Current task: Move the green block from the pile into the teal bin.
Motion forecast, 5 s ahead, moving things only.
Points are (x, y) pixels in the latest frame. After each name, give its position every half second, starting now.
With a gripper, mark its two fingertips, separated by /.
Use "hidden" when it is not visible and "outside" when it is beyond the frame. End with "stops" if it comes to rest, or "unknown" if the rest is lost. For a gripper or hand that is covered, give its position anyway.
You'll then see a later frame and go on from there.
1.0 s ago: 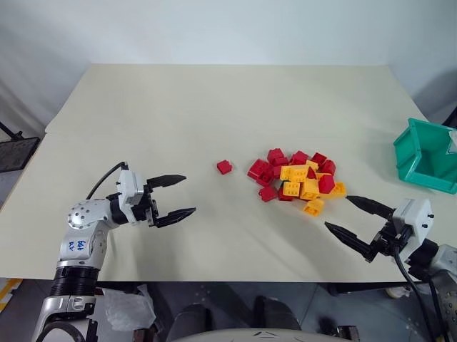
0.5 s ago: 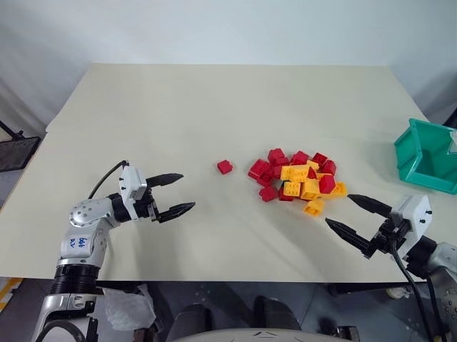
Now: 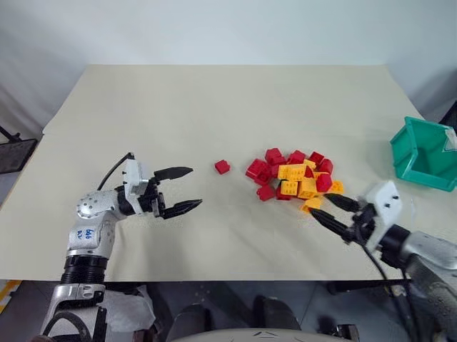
green block: hidden hidden hidden (301, 163) (299, 163) (301, 162) (298, 163) (302, 153) (323, 130) (390, 112) (439, 127)
red block: (323, 182) (344, 186) (369, 190) (394, 194) (387, 197) (384, 198) (385, 199) hidden (385, 197) (386, 198) (383, 195)
long yellow block: (292, 172) (308, 176) (328, 180) (347, 185) (341, 186) stops
small yellow block: (307, 187) hidden hidden hidden (318, 182) (320, 183) (319, 182) stops
small yellow block: (289, 187) (296, 183) (305, 177) (314, 171) (311, 175) (313, 175) (311, 172) (308, 172) stops
left gripper: (193, 170)/(203, 201) (200, 171)/(207, 205) (205, 173)/(211, 209) (211, 175)/(214, 212) (212, 173)/(217, 211) (213, 172)/(217, 210) (211, 169)/(218, 206) (219, 159)/(227, 195) (236, 151)/(246, 188) (244, 141)/(258, 177) (229, 152)/(240, 186)
right gripper: (323, 194)/(308, 208) (309, 186)/(298, 195) (306, 176)/(297, 183) (303, 166)/(296, 171) (306, 155)/(294, 167) (311, 149)/(293, 169) (305, 153)/(290, 178) (304, 143)/(291, 165) (325, 125)/(314, 140) (392, 106)/(380, 121) (441, 116)/(426, 131)

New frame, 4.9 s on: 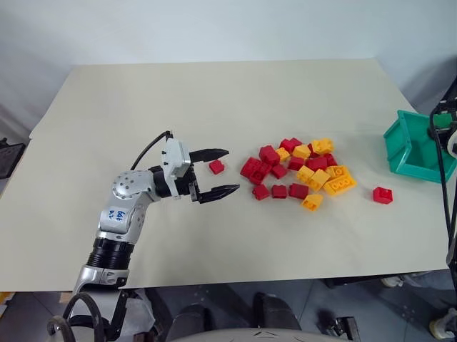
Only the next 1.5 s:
green block: (443, 122) (423, 149) (415, 153) hidden
left gripper: (229, 152)/(240, 186) (227, 154)/(239, 186) (228, 151)/(240, 183) (207, 158)/(219, 188)
right gripper: (443, 115)/(430, 131) (430, 121)/(411, 130) (441, 119)/(421, 130) (390, 152)/(372, 173)

